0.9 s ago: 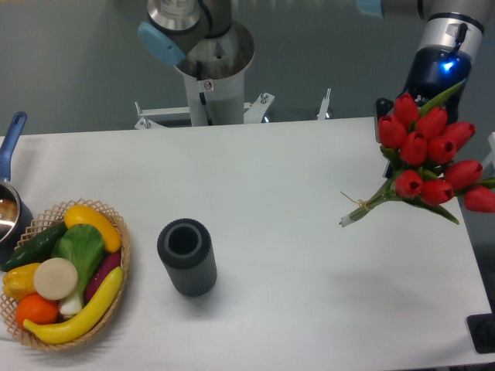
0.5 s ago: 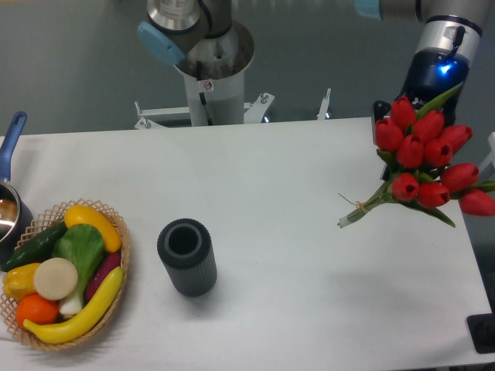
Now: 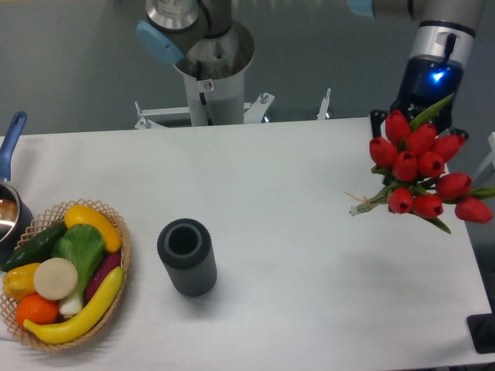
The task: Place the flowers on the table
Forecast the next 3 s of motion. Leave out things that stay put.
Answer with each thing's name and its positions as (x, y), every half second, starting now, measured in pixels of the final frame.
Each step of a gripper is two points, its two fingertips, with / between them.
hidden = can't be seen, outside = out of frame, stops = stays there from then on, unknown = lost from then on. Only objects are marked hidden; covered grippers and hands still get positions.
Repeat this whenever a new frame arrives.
red tulip bouquet: (418, 174) (393, 196) (368, 218) (344, 241) (329, 259) (323, 267) (323, 267)
gripper: (413, 187)/(387, 180) (384, 198)/(360, 194) (365, 207)/(348, 201) (358, 228)/(343, 220) (347, 245)/(330, 235) (367, 245)/(326, 224) (425, 211)/(378, 191)

